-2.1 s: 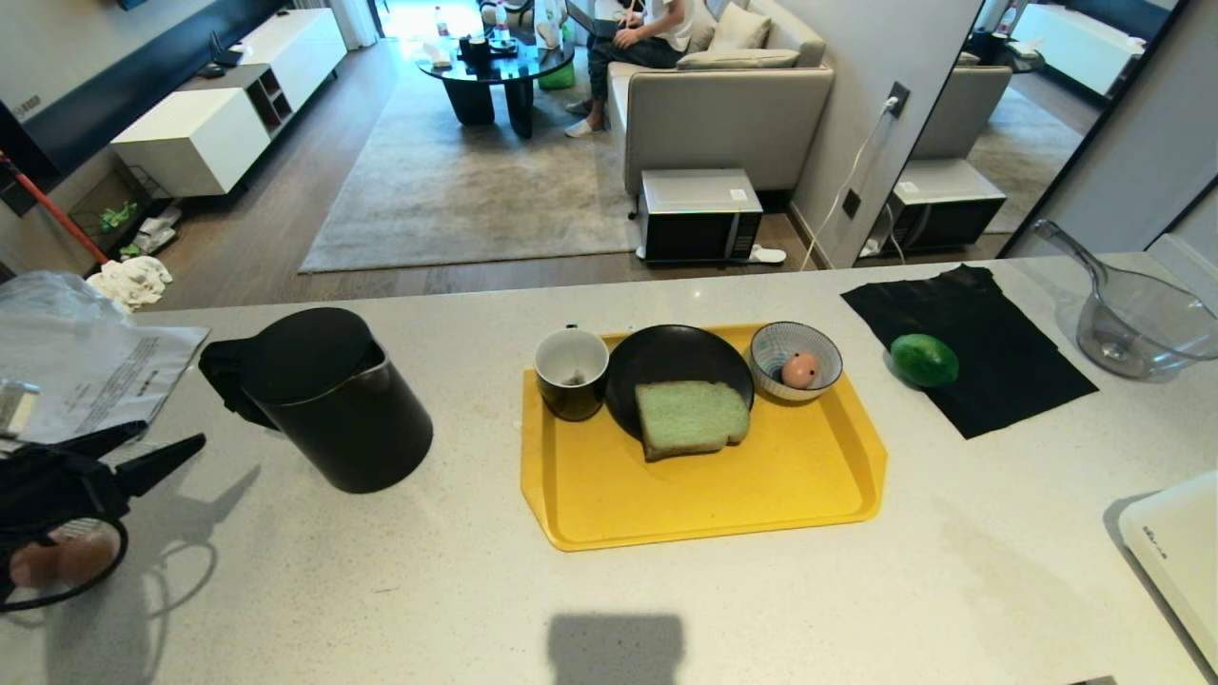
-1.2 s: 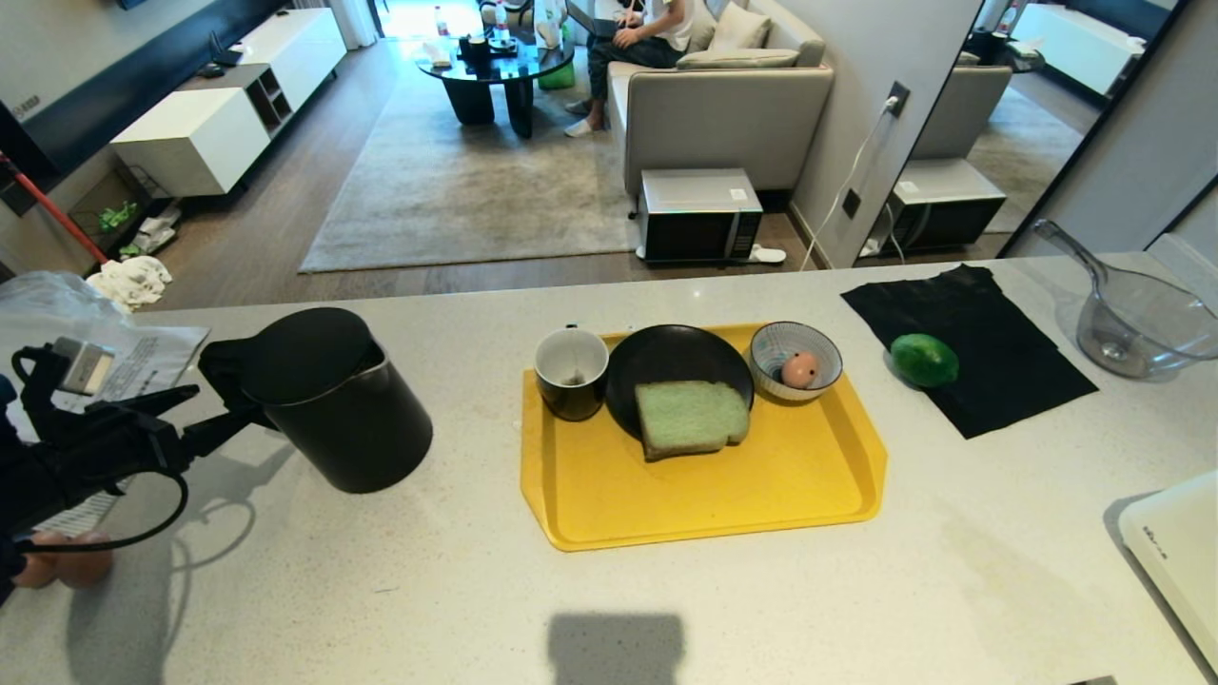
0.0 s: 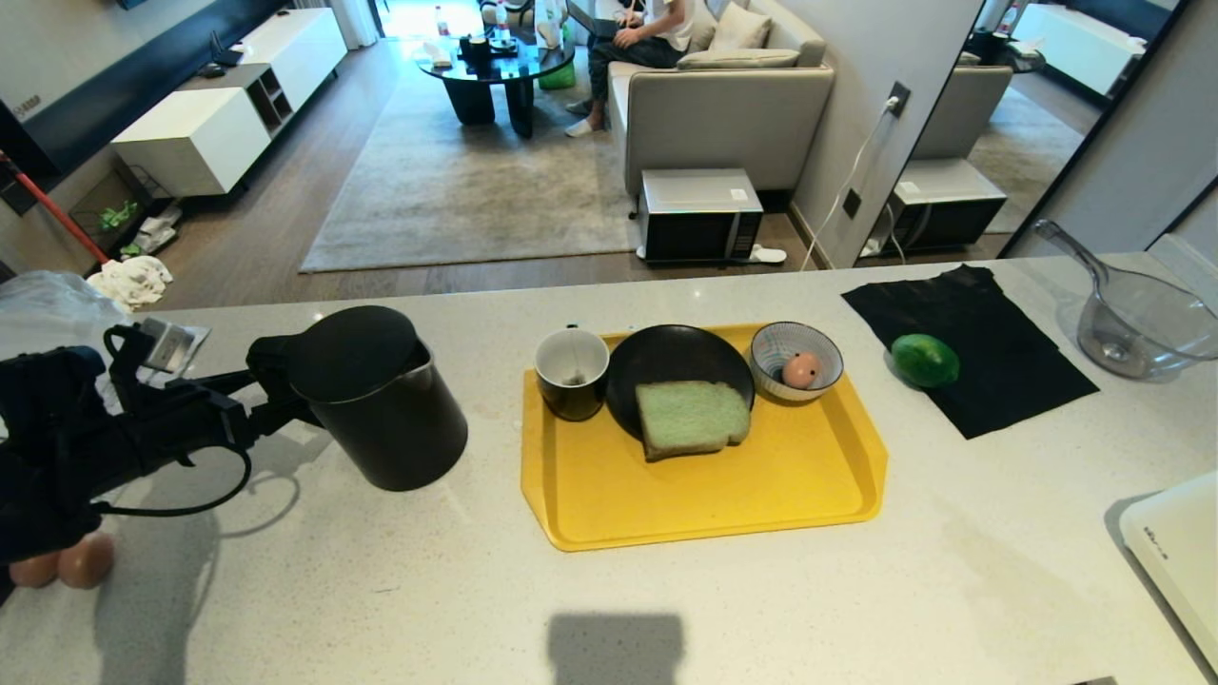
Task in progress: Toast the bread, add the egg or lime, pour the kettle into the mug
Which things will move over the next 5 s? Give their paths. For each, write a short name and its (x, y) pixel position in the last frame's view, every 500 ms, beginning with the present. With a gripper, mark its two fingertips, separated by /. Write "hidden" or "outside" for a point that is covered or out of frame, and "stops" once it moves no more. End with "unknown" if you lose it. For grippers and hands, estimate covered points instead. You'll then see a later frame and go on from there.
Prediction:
black kettle: (371, 396) (371, 396) (371, 396) (371, 396) (371, 396) (370, 395) (362, 379) (351, 353) (342, 321) (334, 262) (327, 202)
robot's left gripper: (268, 375)/(321, 395) (238, 367)/(300, 386) (254, 358)/(315, 382) (271, 349)/(330, 377) (278, 346)/(336, 375) (296, 352)/(329, 369) (310, 353)/(325, 361) (302, 306)/(317, 312) (287, 237)/(305, 243) (283, 178)/(300, 183) (284, 128)/(302, 130)

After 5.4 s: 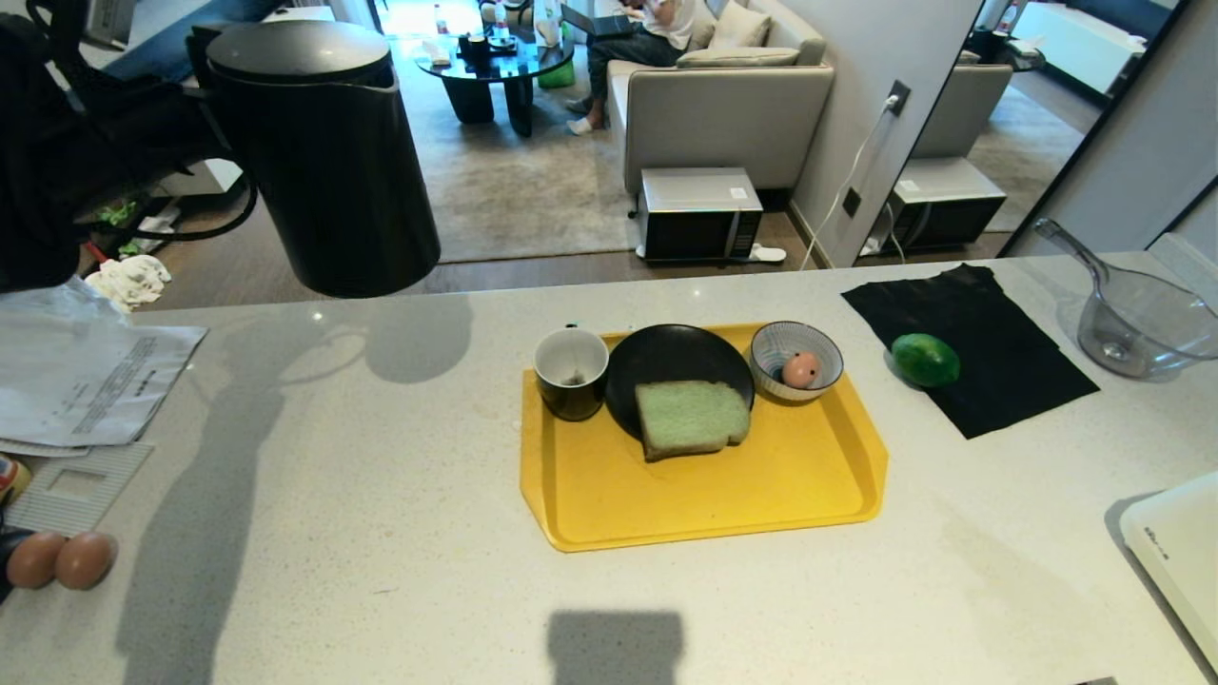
black kettle: (322, 154) (313, 136) (301, 126) (290, 123) (281, 122) (246, 125) (204, 193) (206, 232) (203, 200) (193, 253) (183, 294)
robot's left gripper: (266, 89)/(285, 92) (253, 72)/(273, 75) (234, 58)/(254, 60) (231, 53)/(252, 56) (218, 44)/(240, 47) (182, 53)/(204, 55) (145, 116)/(167, 124) (150, 158)/(170, 166) (143, 149)/(163, 148) (159, 200)/(179, 208) (109, 206)/(132, 219)

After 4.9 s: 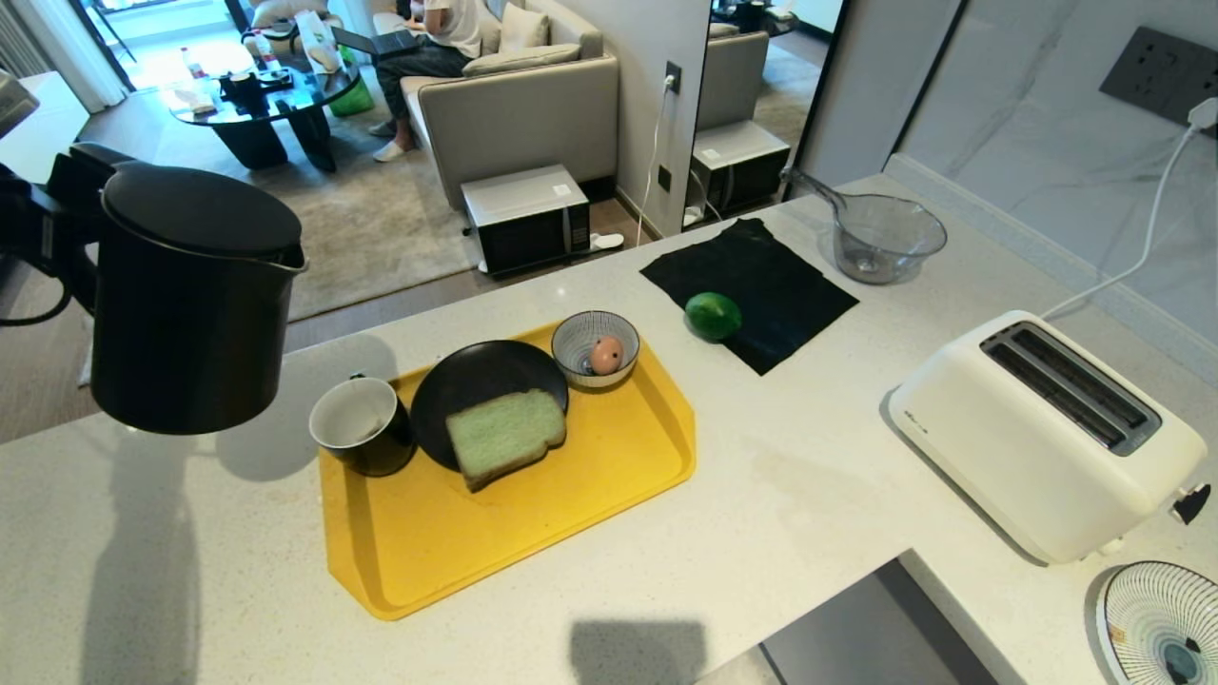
black kettle: (186, 291) (175, 301) (164, 311) (169, 315) (187, 311) (205, 306) stops
robot's left gripper: (122, 205)/(144, 217) (94, 220)/(116, 237) (88, 221)/(110, 240) (106, 210)/(127, 232) (141, 200)/(160, 223) (159, 196)/(175, 220) (167, 201)/(180, 225) stops

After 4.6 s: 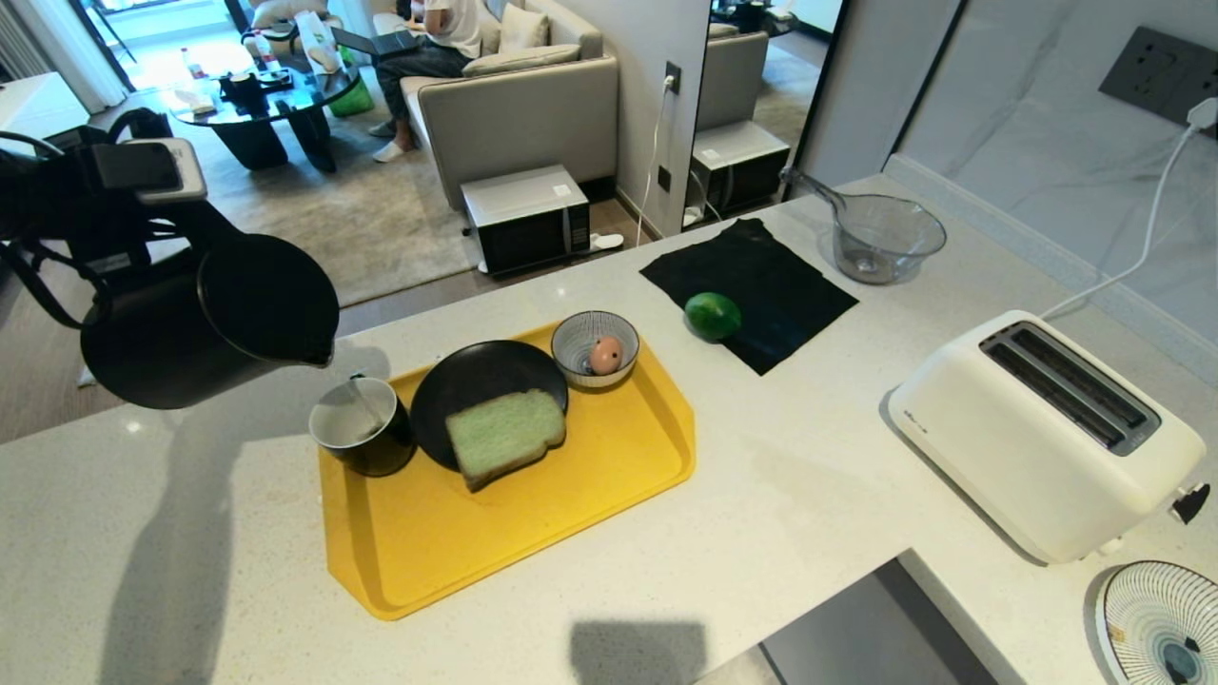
black kettle: (209, 314) (207, 314) (206, 316) (206, 316) (206, 316) (206, 316) (206, 316) (204, 317) (205, 319) (197, 313) (181, 306)
robot's left gripper: (174, 200)/(184, 226) (173, 200)/(182, 226) (172, 202)/(182, 228) (172, 201)/(181, 227) (174, 201)/(183, 227) (171, 201)/(181, 228) (171, 201)/(180, 227) (169, 202)/(178, 228) (170, 210)/(179, 236) (152, 202)/(164, 227) (126, 198)/(140, 223)

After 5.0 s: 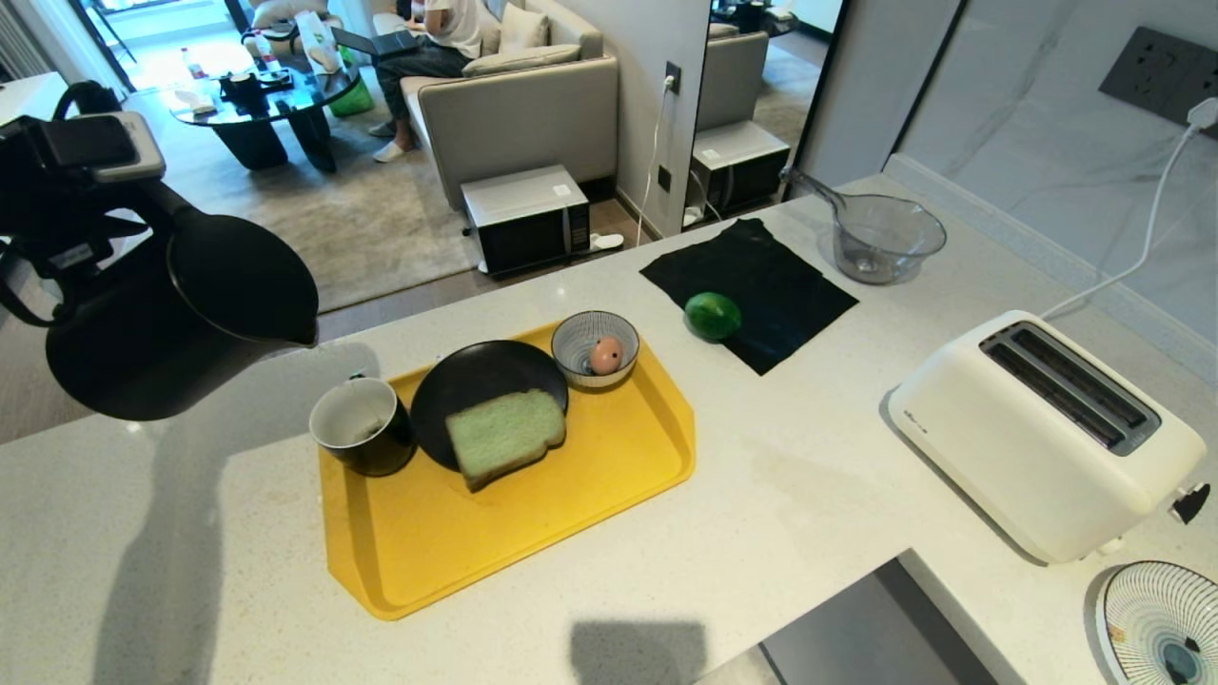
black kettle: (181, 306) (178, 294) (166, 281) (113, 283) (53, 248) (26, 229) (61, 300) (106, 363) (148, 388) (169, 400) (190, 412)
robot's left gripper: (126, 198)/(140, 223) (111, 186)/(129, 210) (87, 181)/(109, 203) (20, 198)/(48, 213) outside outside outside (22, 293)/(46, 297) (74, 323)/(95, 327) (104, 354)/(124, 358) (118, 364)/(145, 368)

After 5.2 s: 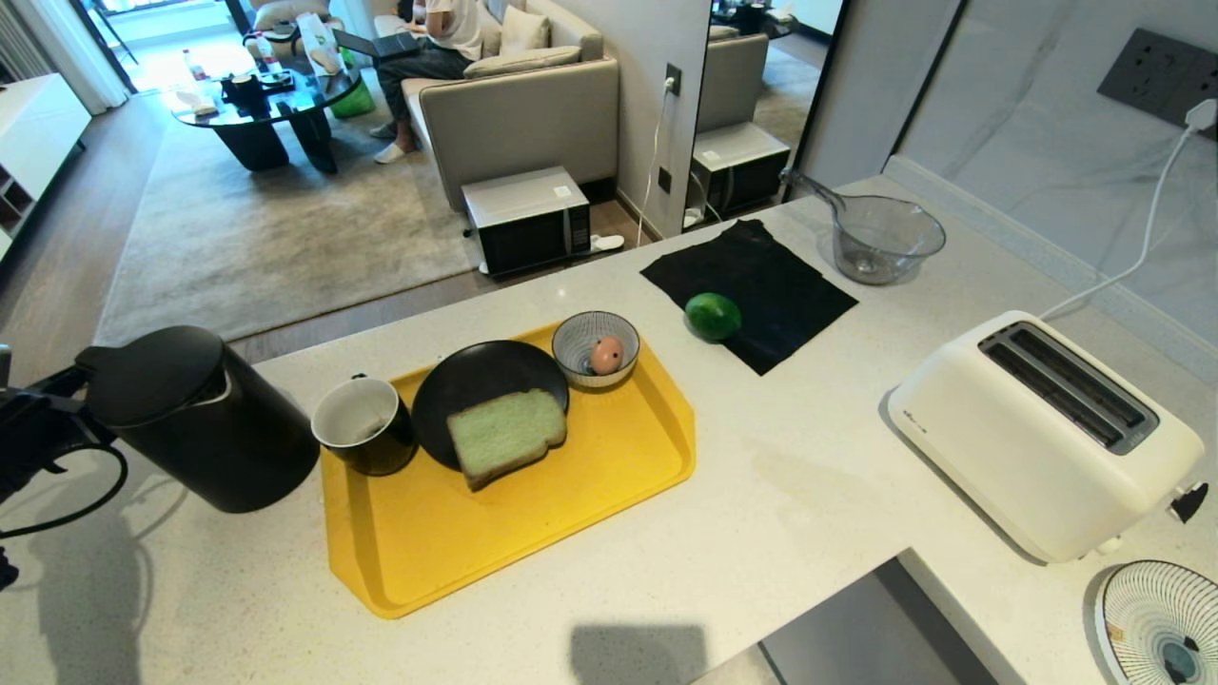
robot's left gripper: (111, 363)/(153, 370) (100, 373)/(162, 382) (77, 400)/(147, 412) (73, 429)/(142, 442) (76, 446)/(144, 462) (58, 465)/(130, 478) (16, 466)/(98, 477) outside/(27, 404) outside outside outside

